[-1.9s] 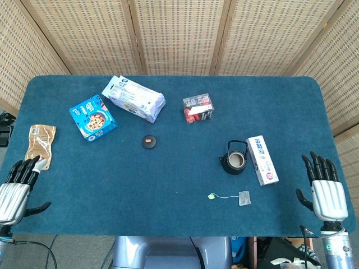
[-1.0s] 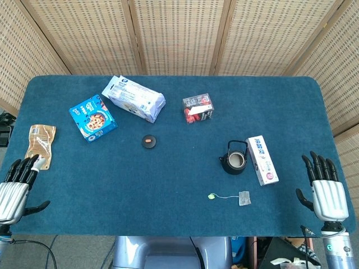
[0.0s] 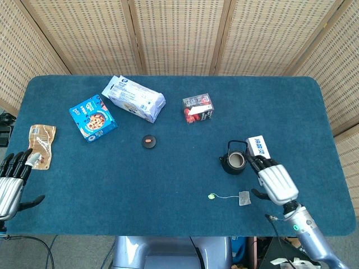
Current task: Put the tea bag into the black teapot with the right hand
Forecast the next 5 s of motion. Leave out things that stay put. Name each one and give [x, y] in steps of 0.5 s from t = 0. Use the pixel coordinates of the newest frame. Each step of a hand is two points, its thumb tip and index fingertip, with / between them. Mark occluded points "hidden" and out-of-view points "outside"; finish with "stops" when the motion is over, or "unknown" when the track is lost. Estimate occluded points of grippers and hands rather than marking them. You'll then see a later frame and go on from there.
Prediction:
left robot hand: [44, 196]/[40, 154] [45, 190]/[41, 147] [47, 188]/[43, 144] [48, 187]/[45, 144] [47, 187]/[44, 145] [46, 187]/[42, 145] stops
right robot hand: [252, 190]/[247, 155] [233, 194]/[224, 170] [227, 199]/[216, 181] [222, 202]/[213, 188] [218, 201]/[210, 191] [215, 201]/[209, 192] [213, 200]/[208, 194] [213, 199]/[209, 194] [211, 198]/[209, 194] stops

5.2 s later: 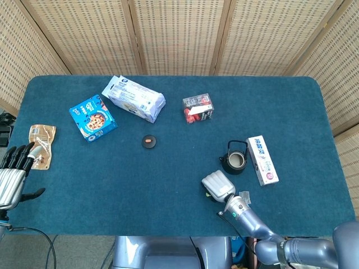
tea bag with green tag: [243, 198] [243, 198] [240, 196] [228, 184] [215, 168] [229, 162] [230, 151] [239, 152] [240, 154] [237, 158] [236, 160]
right robot hand: [210, 197]/[208, 193] [210, 194]/[208, 191] [216, 183]/[214, 179] [224, 175]/[221, 171] [226, 165]/[224, 160] [234, 154]/[232, 149] [245, 146]/[243, 142] [252, 144]/[251, 140] [251, 149]/[249, 144] [245, 156]/[243, 151] [231, 165]/[229, 161]

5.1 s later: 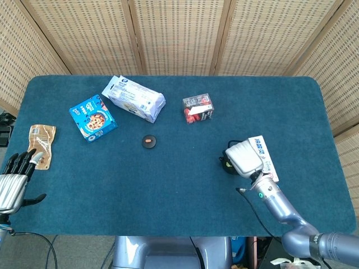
left robot hand: [46, 194]/[43, 152] [45, 195]/[41, 153] [44, 195]/[40, 153] [44, 195]/[40, 153] [45, 194]/[42, 152] [47, 193]/[44, 151] [46, 194]/[42, 152] [45, 194]/[42, 152] [45, 195]/[41, 153] [43, 196]/[38, 154] [43, 198]/[36, 156]
right robot hand: [228, 167]/[225, 163] [221, 173]/[218, 166] [212, 177]/[210, 162] [214, 177]/[213, 160] [229, 171]/[226, 161] [240, 170]/[239, 159] [235, 169]/[235, 160] [234, 169]/[235, 161] [235, 167]/[235, 157] [239, 163]/[240, 145] [249, 163]/[258, 134]

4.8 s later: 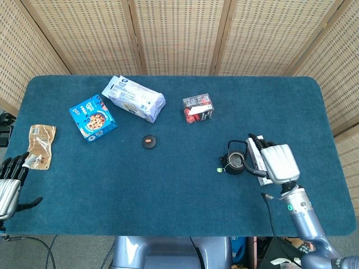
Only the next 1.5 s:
right robot hand: [243, 161]/[250, 134] [258, 166]/[271, 133] [262, 178]/[279, 143] [262, 181]/[280, 146]

